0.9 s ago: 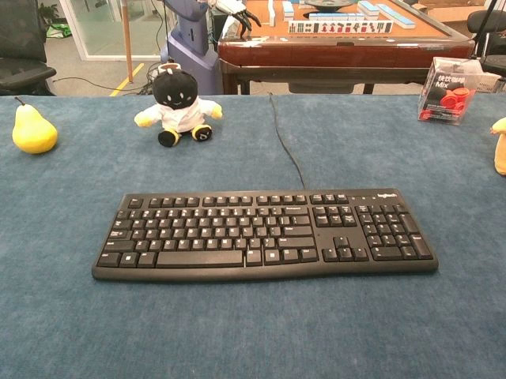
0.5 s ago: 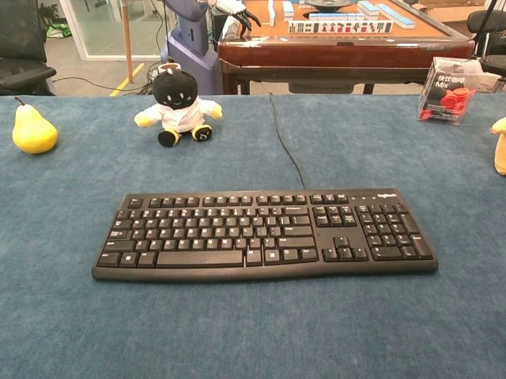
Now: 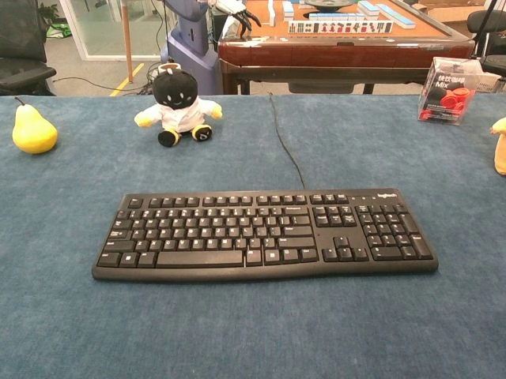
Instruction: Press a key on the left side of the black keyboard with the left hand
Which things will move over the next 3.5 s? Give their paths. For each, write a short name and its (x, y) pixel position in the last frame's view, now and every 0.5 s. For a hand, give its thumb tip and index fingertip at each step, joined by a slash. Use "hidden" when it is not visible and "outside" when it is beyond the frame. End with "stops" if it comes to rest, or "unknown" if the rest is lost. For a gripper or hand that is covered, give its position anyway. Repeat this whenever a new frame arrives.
left robot hand: outside (54, 228)/(112, 166) (94, 227)/(154, 199) (114, 229)/(172, 212) (117, 226)/(169, 213) (115, 227)/(165, 212) (117, 223)/(165, 208) (82, 186)/(138, 165)

